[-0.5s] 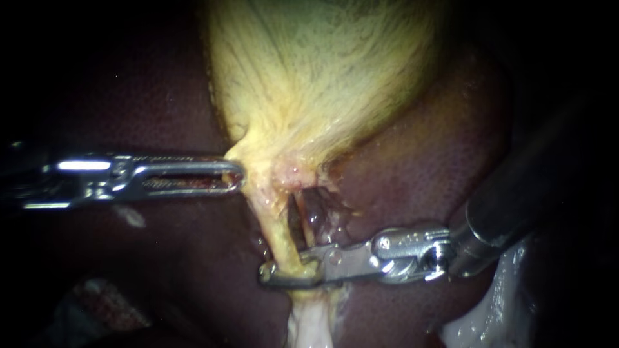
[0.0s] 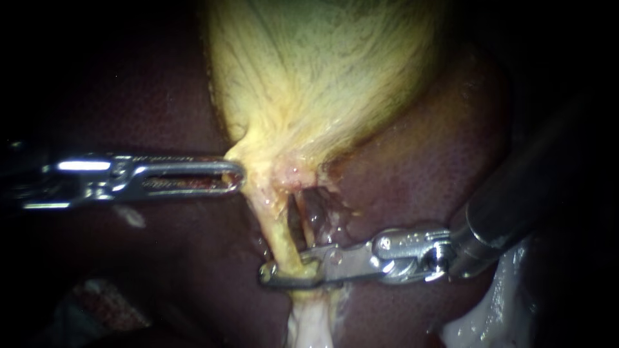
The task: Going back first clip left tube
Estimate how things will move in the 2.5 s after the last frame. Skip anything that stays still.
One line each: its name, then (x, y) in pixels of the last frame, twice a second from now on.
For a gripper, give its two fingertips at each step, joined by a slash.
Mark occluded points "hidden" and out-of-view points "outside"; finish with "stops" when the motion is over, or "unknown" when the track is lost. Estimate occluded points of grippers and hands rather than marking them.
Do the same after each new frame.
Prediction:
left gripper: (242, 171)/(242, 181) (242, 171)/(242, 181) (242, 171)/(242, 181) (247, 172)/(247, 181) (269, 175)/(269, 184) (291, 178)/(290, 188)
right gripper: (263, 267)/(259, 280) (294, 247)/(292, 278) (325, 227)/(326, 275) (353, 210)/(356, 271) (370, 202)/(373, 264) (387, 193)/(391, 256)

